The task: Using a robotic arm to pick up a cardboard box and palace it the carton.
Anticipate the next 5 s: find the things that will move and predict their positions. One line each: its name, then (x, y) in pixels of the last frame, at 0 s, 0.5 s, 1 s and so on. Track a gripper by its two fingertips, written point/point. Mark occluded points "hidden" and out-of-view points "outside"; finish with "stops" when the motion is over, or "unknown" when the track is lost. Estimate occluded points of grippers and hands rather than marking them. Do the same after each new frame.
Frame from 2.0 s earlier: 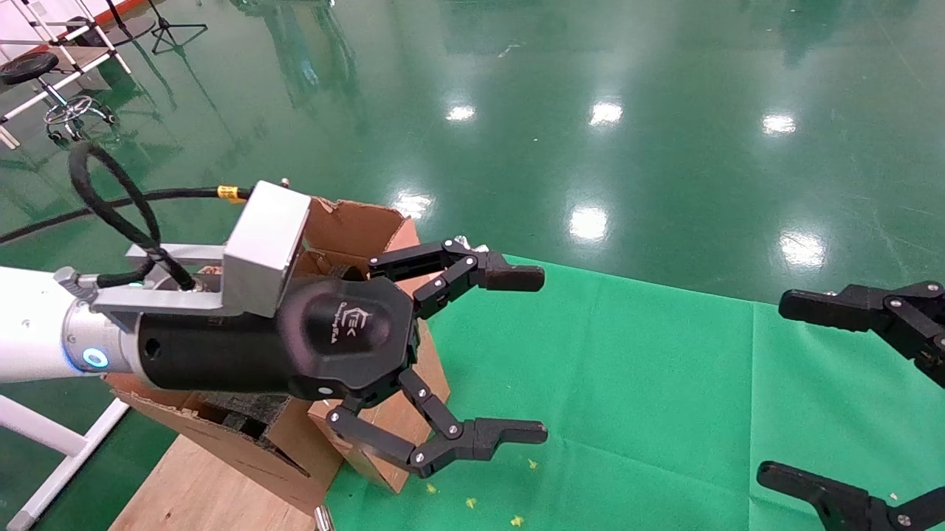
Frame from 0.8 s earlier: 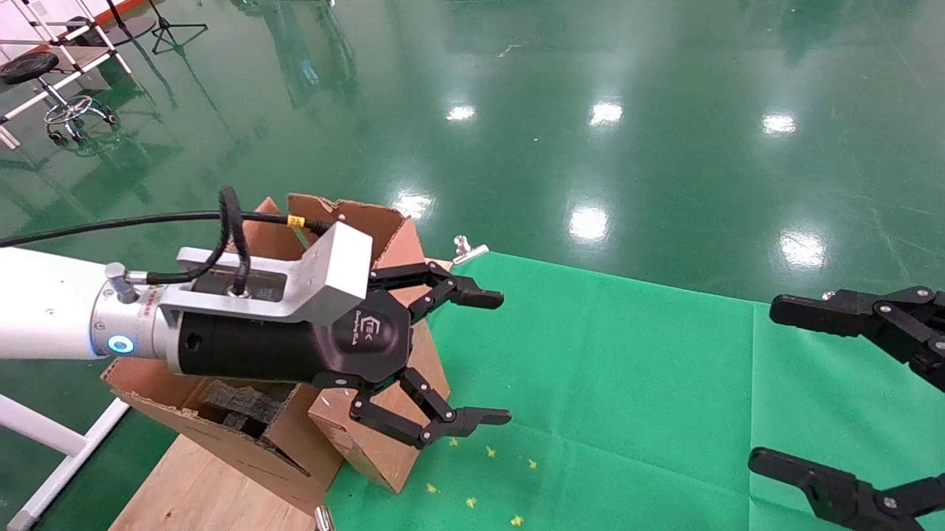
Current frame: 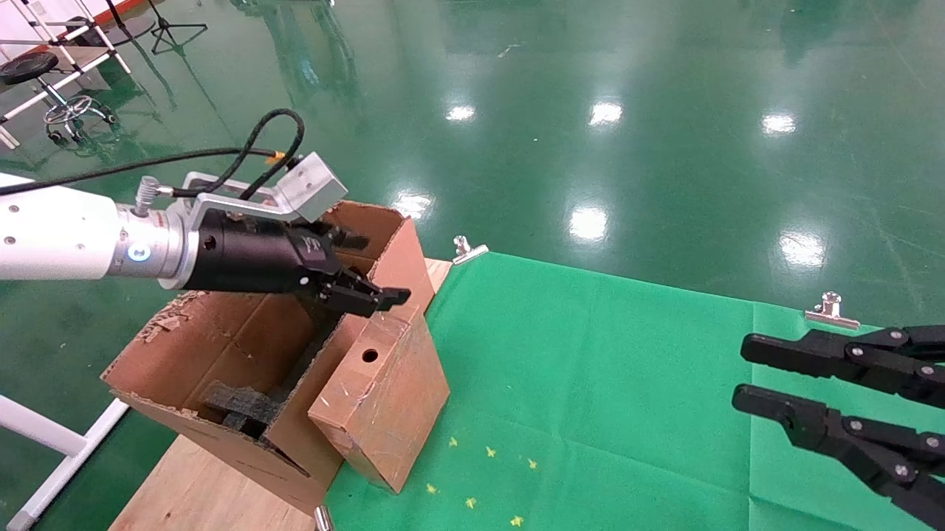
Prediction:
small brown cardboard box: (381, 394) (381, 394) (381, 394) (379, 393) (376, 391) (382, 370) (295, 190) (252, 244) (233, 315) (237, 321) (243, 325)
robot's left gripper: (408, 300)/(382, 251) (408, 348)/(382, 301) (395, 384)/(371, 337) (393, 388)/(370, 341) (395, 381)/(376, 344) (402, 332)/(392, 313) (319, 170)/(310, 158) (237, 229)/(229, 220) (228, 265)/(219, 258) (229, 262)/(221, 257) (239, 284)/(230, 279)
robot's right gripper: (885, 454)/(891, 389) (880, 426)/(882, 411) (880, 423)/(881, 414) (880, 426)/(882, 411) (884, 451)/(890, 391) (907, 498)/(916, 364) (927, 524)/(935, 354) stops

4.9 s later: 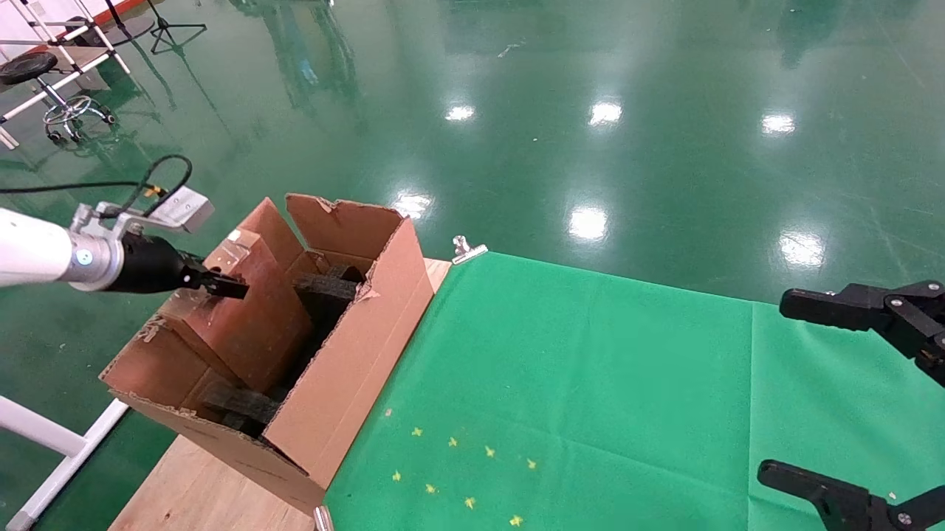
small brown cardboard box: (244, 322) (242, 341) (253, 353) (253, 354) (261, 360) (291, 379) (291, 379) (291, 379) (291, 379) (291, 379) hidden
robot's left gripper: (238, 277)/(230, 271) (239, 306)/(231, 300) (252, 320)/(244, 315) (254, 321)/(245, 316) (256, 323)/(242, 313) (272, 282)/(244, 266) (261, 230)/(222, 210) (282, 225)/(244, 204) (351, 212)/(319, 183) (425, 226)/(398, 182) (495, 290)/(478, 216)

